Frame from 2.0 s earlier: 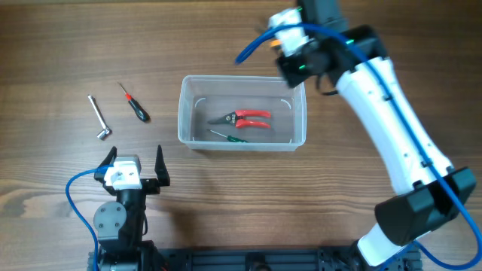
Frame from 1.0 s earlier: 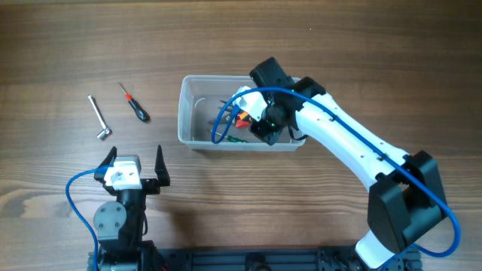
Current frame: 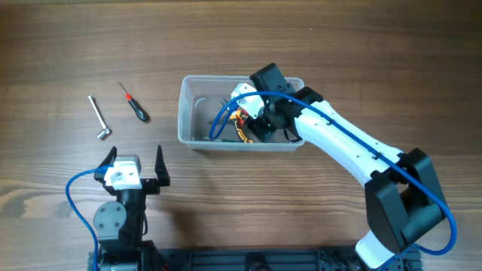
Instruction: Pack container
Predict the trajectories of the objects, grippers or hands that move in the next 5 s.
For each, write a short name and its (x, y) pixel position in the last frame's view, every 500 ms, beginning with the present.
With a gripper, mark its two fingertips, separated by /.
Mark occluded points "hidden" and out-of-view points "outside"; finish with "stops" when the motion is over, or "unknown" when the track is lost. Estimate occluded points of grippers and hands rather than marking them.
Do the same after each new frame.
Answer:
robot's left gripper: (116, 148)/(158, 147) (116, 148)/(158, 147) (116, 148)/(158, 147) (117, 147)/(159, 147) (123, 148)/(161, 144) (101, 99)/(145, 90) (121, 100)/(157, 85) (118, 115)/(146, 91) (112, 93)/(141, 69) (110, 92)/(136, 73) (127, 105)/(139, 97)
robot's right gripper: (248, 129)/(257, 116) (245, 73)/(261, 62) (358, 19)/(405, 18) (391, 18)/(439, 22) stops

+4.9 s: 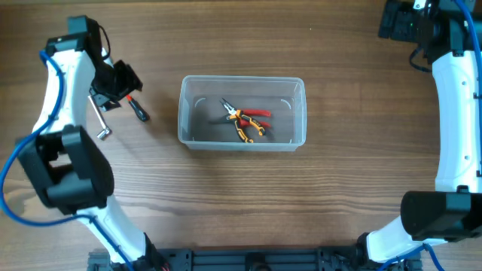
black and red screwdriver: (136, 105) (136, 105) (136, 105) (136, 105) (136, 105) (134, 106) (136, 106) (122, 74) (167, 50) (223, 73) (242, 93)
robot's left gripper: (122, 104)/(140, 92) (127, 102)/(139, 94) (133, 112)/(144, 105) (131, 108)/(142, 100) (133, 114)/(145, 106) (136, 112)/(141, 108) (140, 111)/(142, 109) (126, 76)/(128, 75) (169, 50)/(172, 49) (242, 81)/(246, 83) (242, 87)/(245, 89)

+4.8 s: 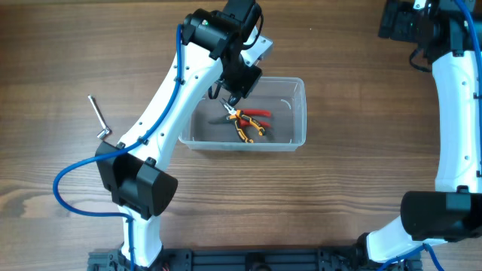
black and red screwdriver: (244, 84) (239, 109) (226, 116) (211, 105) stops
robot's left gripper: (242, 86)/(245, 88) (237, 112)/(239, 113) (227, 121)/(234, 126) (218, 110)/(228, 118) (139, 69)/(156, 67) (65, 107)/(79, 97) (78, 114)/(93, 103) (86, 108)/(100, 98) (93, 116)/(107, 106) (98, 111)/(101, 109) (100, 110)/(100, 110)

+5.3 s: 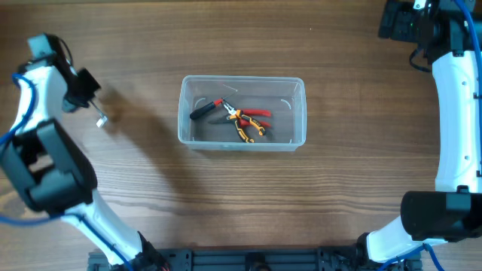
silver socket wrench: (94, 107) (111, 61) (222, 108) (252, 125) (251, 129) stops
robot's left gripper: (90, 97)/(90, 97) (104, 37)/(104, 37) (239, 77)/(240, 77) (272, 118)/(272, 118) (261, 121)/(263, 130) (256, 113)/(261, 126) (139, 14)/(182, 13) (122, 26)/(169, 18) stops
robot's right gripper: (391, 18)/(440, 22) (391, 18)/(440, 22) (391, 18)/(439, 22) (391, 18)/(439, 22) (391, 18)/(440, 22) (391, 18)/(440, 22) (391, 18)/(439, 22) (391, 18)/(440, 22) (391, 18)/(440, 22) (460, 30)/outside (454, 112)/outside

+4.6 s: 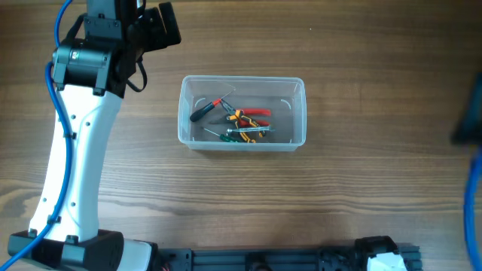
robot's left gripper: (122, 26)/(169, 18) (122, 27)/(168, 18) (122, 27)/(168, 18) (122, 27)/(168, 18) (122, 27)/(168, 18) (122, 27)/(168, 18) (122, 27)/(168, 18) (110, 21)/(159, 14) outside/(41, 42) (39, 153)/(94, 135) (101, 143)/(145, 138)
robot's right gripper: outside (413, 113)/(474, 117) (368, 121)/(413, 122) (359, 131)/(397, 133) (352, 134)/(387, 138) (339, 140)/(378, 136) stops

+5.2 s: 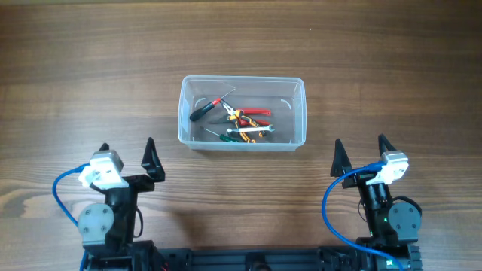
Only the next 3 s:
robot's left gripper: (108, 144)/(150, 139) (117, 150)/(156, 145) (121, 153)/(159, 148) (117, 150)/(159, 149) stops

